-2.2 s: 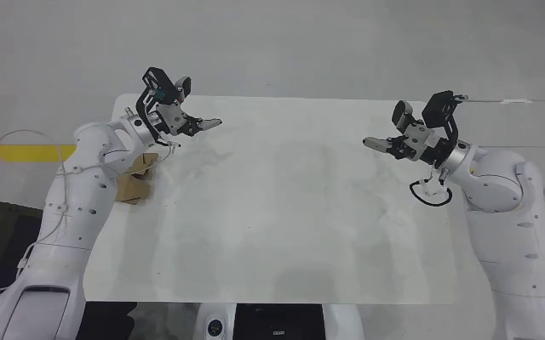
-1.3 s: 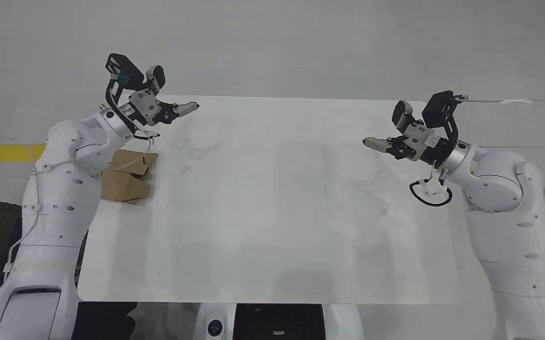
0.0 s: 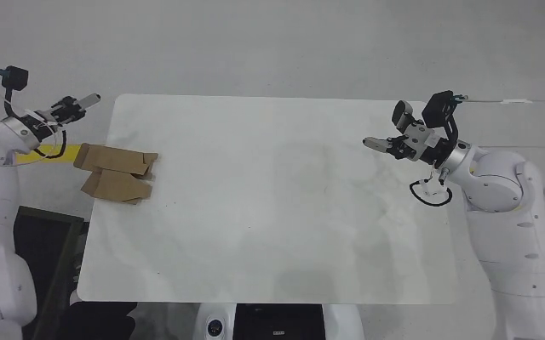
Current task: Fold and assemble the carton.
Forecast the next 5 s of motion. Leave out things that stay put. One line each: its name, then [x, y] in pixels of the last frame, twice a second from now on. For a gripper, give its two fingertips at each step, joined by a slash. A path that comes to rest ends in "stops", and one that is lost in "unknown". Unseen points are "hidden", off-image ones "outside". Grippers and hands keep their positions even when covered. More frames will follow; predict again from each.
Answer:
brown cardboard carton: [117, 173] [117, 173] [117, 173] [119, 167] [122, 158] [126, 127] [153, 76] [218, 90] [249, 117] [261, 138] [266, 149]
robot's left gripper: [77, 106]/[96, 96] [55, 132]/[81, 115] [54, 149]/[83, 133] [65, 157]/[94, 145] [84, 144]/[84, 144] [77, 99]/[77, 99] [108, 44]/[108, 44] [184, 53]/[184, 53] [226, 83]/[226, 83] [240, 105]/[240, 106] [244, 113]/[244, 113]
robot's right gripper: [363, 144]/[390, 108] [363, 144]/[390, 108] [363, 144]/[390, 108] [363, 144]/[390, 108] [363, 144]/[390, 108] [363, 144]/[390, 108] [363, 144]/[390, 108] [363, 144]/[390, 108] [363, 144]/[390, 108] [336, 159]/[351, 122] [308, 169]/[311, 127]

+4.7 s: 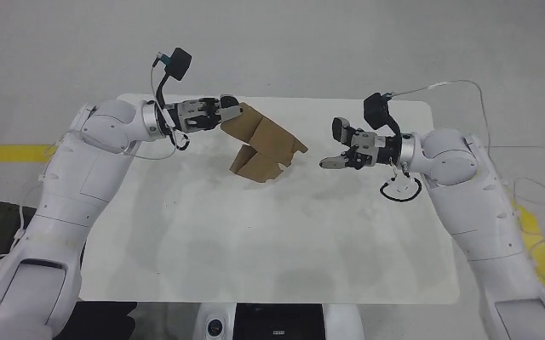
brown cardboard carton: [263, 143] [267, 153] [270, 165] [270, 162] [271, 141] [273, 120] [275, 103] [274, 99] [272, 100] [271, 118] [269, 136]
robot's left gripper: [242, 109]/[242, 109] [247, 118]/[247, 118] [251, 129]/[251, 130] [249, 131]/[249, 131] [240, 111]/[238, 127] [221, 93]/[218, 125] [236, 113]/[235, 146] [249, 124]/[244, 149] [252, 132]/[252, 132] [252, 138]/[252, 138] [243, 156]/[243, 156]
robot's right gripper: [322, 167]/[328, 128] [301, 168]/[304, 125] [279, 174]/[278, 131] [268, 165]/[267, 148] [265, 156]/[265, 156] [276, 122]/[276, 121] [287, 91]/[287, 90] [285, 88]/[285, 88] [284, 88]/[284, 88] [305, 113]/[302, 93] [308, 141]/[307, 117]

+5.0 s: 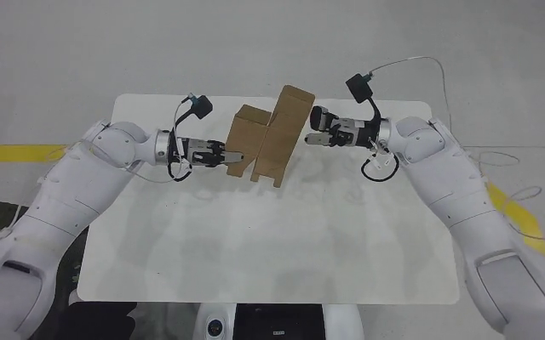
brown cardboard carton: [269, 136] [271, 143] [272, 149] [273, 156] [281, 129] [278, 115] [278, 113] [278, 114] [274, 116] stops
robot's left gripper: [243, 156]/[243, 156] [243, 173]/[243, 173] [244, 180]/[244, 181] [243, 171]/[243, 175] [229, 134]/[215, 135] [235, 129]/[218, 125] [238, 133]/[222, 130] [235, 130]/[217, 129] [234, 121]/[224, 117] [234, 121]/[229, 116] [235, 119]/[229, 114]
robot's right gripper: [308, 141]/[307, 117] [304, 154]/[302, 129] [292, 151]/[291, 144] [294, 139]/[294, 139] [306, 116]/[306, 116] [301, 105]/[301, 105] [303, 101]/[303, 101] [301, 104]/[301, 104] [294, 107]/[294, 107] stops

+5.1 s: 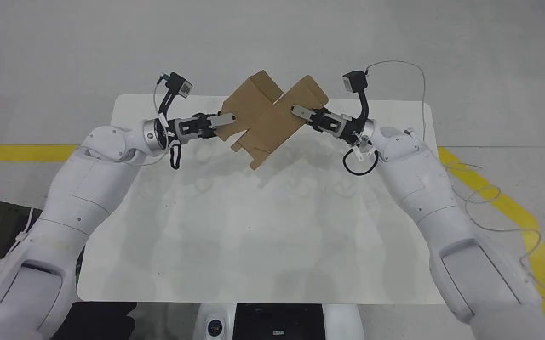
brown cardboard carton: [272, 117] [273, 117] [272, 115] [261, 117] [261, 122] [254, 130] [253, 134] [259, 149] [262, 150] [266, 159] [268, 163]
robot's left gripper: [235, 120]/[232, 117] [236, 122]/[235, 120] [237, 122]/[237, 122] [234, 124]/[234, 124] [238, 137]/[238, 137] [237, 137]/[238, 137] [240, 141]/[240, 141] [247, 153]/[247, 153] [250, 154]/[250, 154] [255, 166]/[255, 166] [257, 170]/[257, 170]
robot's right gripper: [292, 108]/[292, 108] [294, 108]/[293, 108] [293, 109]/[293, 109] [310, 117]/[311, 106] [308, 142]/[307, 116] [311, 152]/[306, 120] [303, 163]/[295, 129] [303, 163]/[295, 129] [298, 175]/[289, 140] [295, 178]/[285, 147] [292, 172]/[285, 148]

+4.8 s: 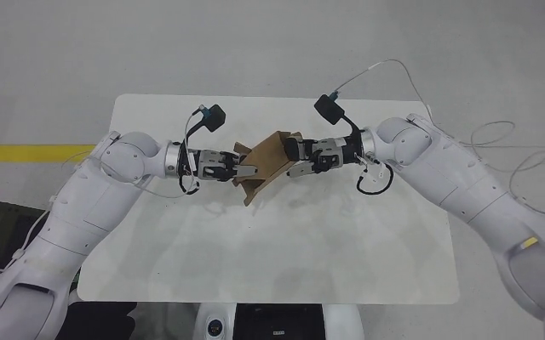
brown cardboard carton: [267, 162] [268, 164] [269, 165] [270, 166] [269, 165] [269, 166] [271, 168] [272, 171] [274, 172] [278, 169] [277, 158]
robot's left gripper: [257, 169]/[257, 170] [258, 172]/[258, 173] [258, 174]/[258, 174] [258, 174]/[258, 174] [257, 173]/[257, 173] [260, 177]/[260, 177] [260, 178]/[260, 178] [260, 179]/[260, 179] [260, 180]/[260, 180] [255, 170]/[258, 186] [249, 160]/[250, 186]
robot's right gripper: [292, 175]/[284, 149] [290, 171]/[284, 149] [280, 169]/[277, 154] [280, 168]/[276, 154] [285, 171]/[279, 151] [287, 178]/[280, 152] [279, 175]/[276, 161] [280, 172]/[277, 162] [277, 167]/[277, 163] [278, 165]/[278, 165] [279, 153]/[278, 153]

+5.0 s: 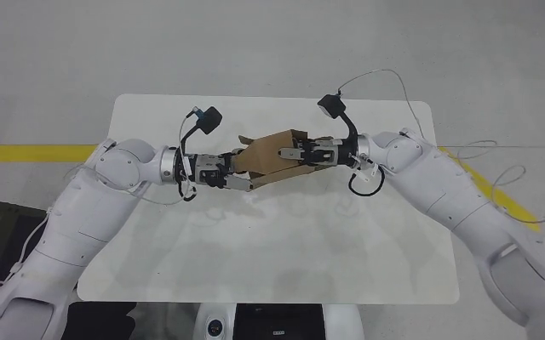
brown cardboard carton: [277, 158] [271, 156] [279, 161] [283, 163] [284, 160] [277, 162] [272, 163] [273, 161] [274, 167] [264, 177] [257, 184]
robot's left gripper: [249, 160]/[250, 186] [239, 142]/[238, 161] [240, 145]/[237, 161] [243, 149]/[237, 163] [245, 155]/[230, 171] [254, 159]/[234, 175] [253, 156]/[241, 178] [254, 152]/[244, 175] [242, 139]/[233, 156] [241, 136]/[232, 153] [248, 147]/[239, 166]
robot's right gripper: [279, 153]/[278, 153] [264, 151]/[264, 150] [276, 157]/[276, 156] [280, 158]/[280, 157] [282, 154]/[282, 154] [272, 154]/[272, 154] [264, 159]/[264, 159] [267, 157]/[267, 157] [272, 162]/[272, 162] [259, 176]/[259, 176] [251, 179]/[252, 179]

